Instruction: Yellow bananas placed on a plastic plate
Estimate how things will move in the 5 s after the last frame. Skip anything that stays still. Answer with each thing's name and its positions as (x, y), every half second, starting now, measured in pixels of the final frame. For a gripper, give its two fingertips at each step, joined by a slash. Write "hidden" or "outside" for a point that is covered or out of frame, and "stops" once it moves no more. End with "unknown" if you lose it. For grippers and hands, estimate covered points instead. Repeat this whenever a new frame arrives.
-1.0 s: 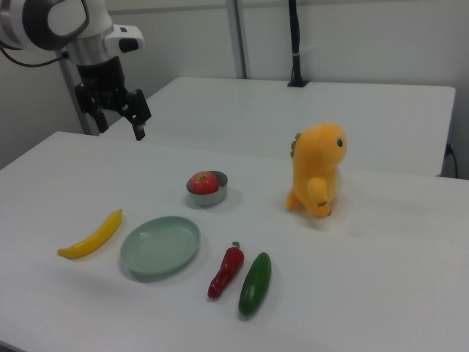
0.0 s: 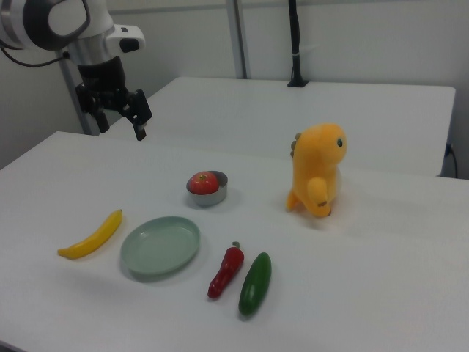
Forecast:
yellow banana: (95, 238) (95, 238) (95, 238) (95, 238) (95, 238) (95, 238) (94, 239) (93, 240) (92, 236) (90, 226) (105, 225)
gripper: (141, 139)/(108, 132) (146, 141)/(111, 136) (123, 157)/(86, 154) (77, 173)/(44, 168) (86, 197)/(55, 189) (99, 218)/(71, 209) (111, 234)/(85, 226) (113, 239)/(89, 233) (105, 240)/(96, 238) (104, 227)/(96, 225) (109, 197)/(100, 195)

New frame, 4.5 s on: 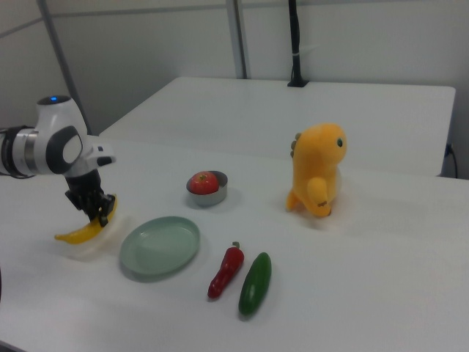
yellow banana: (90, 225) (106, 225) (122, 226) (138, 226) (146, 232) (153, 239) (159, 245) stops
gripper: (104, 225)/(95, 223) (111, 196)/(102, 194) (146, 196)/(136, 195) (157, 219)/(147, 217) (169, 238)/(159, 236) (175, 243)/(165, 241) (182, 236)/(152, 231) (168, 195)/(140, 187) (148, 154)/(120, 146) (129, 145)/(101, 134) (142, 134)/(110, 124)

